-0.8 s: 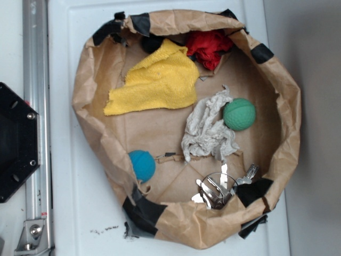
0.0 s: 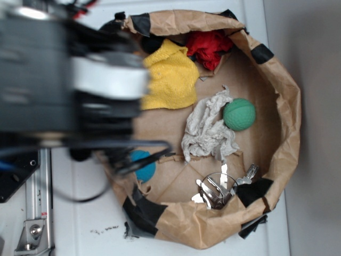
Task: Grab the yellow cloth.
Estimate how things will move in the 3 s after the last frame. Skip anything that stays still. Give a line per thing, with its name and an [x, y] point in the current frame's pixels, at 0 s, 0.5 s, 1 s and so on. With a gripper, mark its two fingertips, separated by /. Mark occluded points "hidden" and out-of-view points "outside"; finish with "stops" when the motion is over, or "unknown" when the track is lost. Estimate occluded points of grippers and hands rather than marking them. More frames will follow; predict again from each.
yellow cloth: [157, 82] [157, 82] [157, 81] [155, 78] [150, 73] [151, 73] [149, 77]
crumpled white paper: [208, 129] [208, 129] [209, 118] [209, 105] [206, 102] stops
green ball: [239, 114] [239, 114] [242, 106] [245, 98] stops
black robot gripper: [109, 61]/[104, 136] [163, 86]/[153, 145] [179, 80]/[168, 133] [176, 66]/[166, 113] [145, 70]/[144, 82] [147, 75]/[145, 86] [139, 89]/[136, 101]

